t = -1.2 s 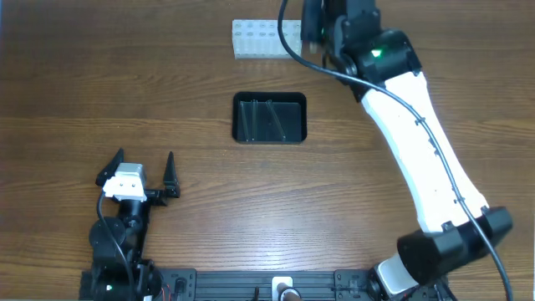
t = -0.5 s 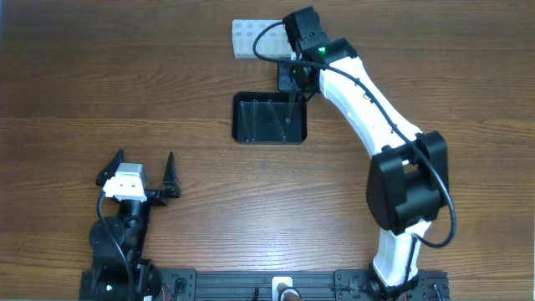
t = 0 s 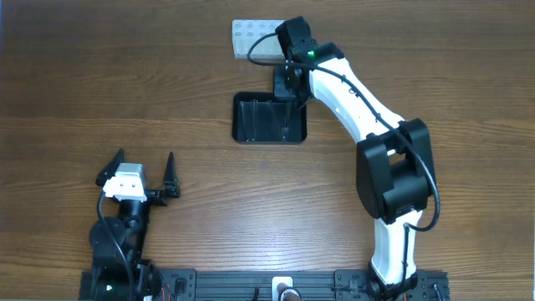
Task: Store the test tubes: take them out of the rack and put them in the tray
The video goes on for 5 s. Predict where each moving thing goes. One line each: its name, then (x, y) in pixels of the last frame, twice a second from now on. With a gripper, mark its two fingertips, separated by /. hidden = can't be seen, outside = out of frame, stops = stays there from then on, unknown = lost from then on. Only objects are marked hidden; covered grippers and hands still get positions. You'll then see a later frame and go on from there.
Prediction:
clear test tube: (288, 112) (288, 118) (289, 120) (291, 120) (295, 120) stops
robot's right gripper: (286, 90)/(289, 90) (285, 95)/(287, 95) (286, 100)/(290, 100) (282, 101)/(293, 101) (334, 32)/(372, 31) (387, 93)/(444, 94) (383, 134)/(433, 139) (376, 149)/(423, 154) (381, 150)/(428, 157) stops

